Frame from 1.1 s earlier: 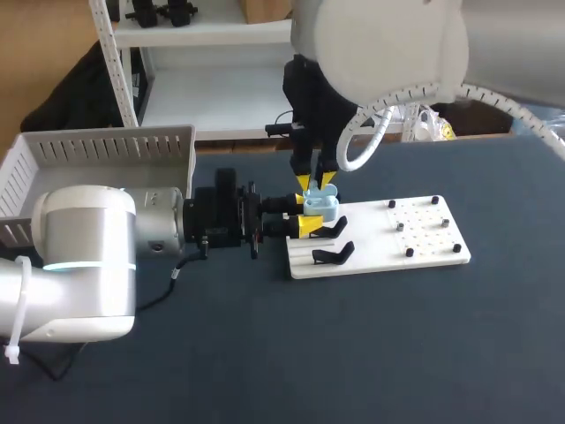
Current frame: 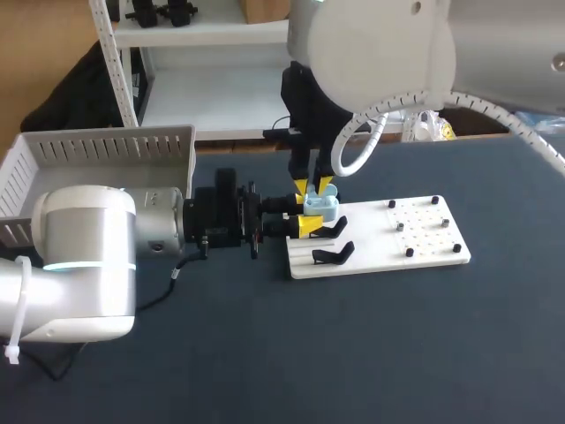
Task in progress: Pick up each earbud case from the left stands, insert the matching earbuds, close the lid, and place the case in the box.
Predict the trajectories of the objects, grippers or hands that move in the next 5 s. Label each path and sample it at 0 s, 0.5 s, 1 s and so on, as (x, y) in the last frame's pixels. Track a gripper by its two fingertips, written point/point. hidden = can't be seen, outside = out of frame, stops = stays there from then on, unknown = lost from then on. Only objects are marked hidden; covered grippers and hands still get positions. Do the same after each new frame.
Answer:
light blue earbud case: (320, 203) (320, 203) (320, 203) (320, 203) (320, 203) (320, 203) (320, 203) (320, 203) (320, 204) (306, 193) (277, 177)
robot's left gripper: (319, 207)/(321, 218) (319, 207)/(321, 218) (319, 207)/(321, 218) (319, 207)/(321, 218) (319, 208)/(321, 218) (319, 207)/(321, 218) (319, 207)/(321, 218) (319, 207)/(321, 218) (319, 207)/(321, 218) (319, 207)/(321, 218) (276, 177)/(278, 188)
robot's right gripper: (306, 192)/(317, 191) (309, 193)/(319, 192) (311, 195)/(321, 194) (310, 196)/(320, 195) (309, 199)/(319, 198) (299, 192)/(327, 190) (310, 159)/(362, 164) (323, 175)/(378, 181) (330, 184)/(386, 189) (331, 175)/(388, 182) (362, 160)/(415, 175)

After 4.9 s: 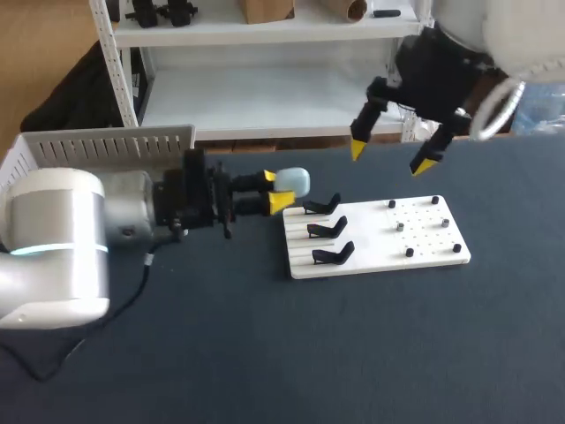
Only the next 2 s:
light blue earbud case: (291, 183) (205, 166) (131, 167) (101, 172) (101, 161)
robot's left gripper: (291, 183)/(293, 194) (202, 165)/(206, 174) (112, 176)/(119, 181) (94, 181)/(101, 184) (96, 161)/(109, 170)

